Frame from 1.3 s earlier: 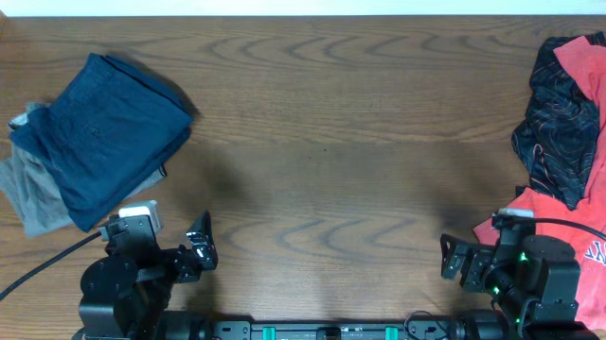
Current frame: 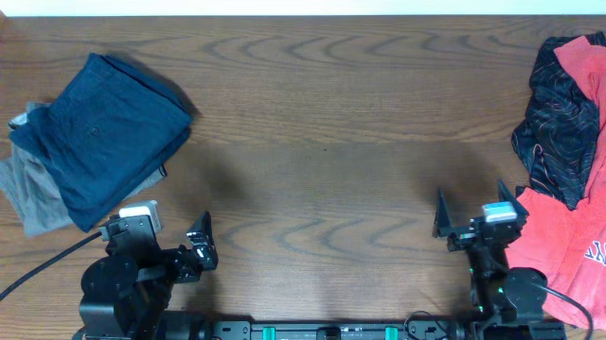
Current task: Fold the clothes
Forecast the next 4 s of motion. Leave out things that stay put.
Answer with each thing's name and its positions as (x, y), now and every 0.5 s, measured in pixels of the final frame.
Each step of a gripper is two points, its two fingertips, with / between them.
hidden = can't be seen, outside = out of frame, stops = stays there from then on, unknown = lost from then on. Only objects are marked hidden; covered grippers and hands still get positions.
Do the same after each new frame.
robot's left gripper: (154, 219)/(208, 214) (154, 219)/(207, 214) (154, 219)/(207, 214) (154, 222)/(207, 216) (161, 205)/(211, 201) (174, 193)/(219, 190) stops

